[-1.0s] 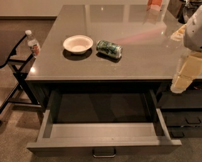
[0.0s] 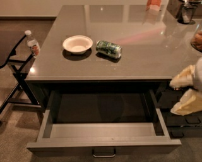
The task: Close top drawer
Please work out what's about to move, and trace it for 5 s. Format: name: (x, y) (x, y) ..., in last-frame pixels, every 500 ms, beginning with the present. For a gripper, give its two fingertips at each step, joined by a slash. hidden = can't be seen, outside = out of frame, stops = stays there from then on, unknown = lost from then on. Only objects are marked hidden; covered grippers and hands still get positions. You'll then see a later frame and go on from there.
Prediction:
gray drawer with metal handle: (104, 123) (104, 123) (104, 123) (104, 123) (104, 123) (104, 123) (104, 123) (104, 123) (104, 123) (104, 123) (103, 116)
robot gripper with yellow fingers: (171, 85)/(172, 111) (169, 108)/(170, 117) (168, 117)/(169, 121) (164, 134)/(165, 138) (159, 152)/(159, 156) (151, 154)/(151, 158) (143, 156)/(143, 159) (142, 154)/(142, 158) (142, 154)/(142, 158) (140, 150)/(141, 161) (137, 138)/(137, 160)

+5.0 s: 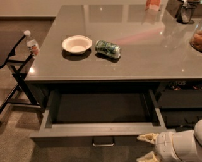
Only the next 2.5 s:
gray drawer with metal handle: (103, 116) (103, 109) (103, 103) (103, 98) stops
robot gripper with yellow fingers: (137, 138)/(137, 160) (134, 140)/(135, 143) (130, 125)/(130, 128) (130, 124)/(130, 127) (129, 118)/(129, 129) (128, 112)/(127, 132)

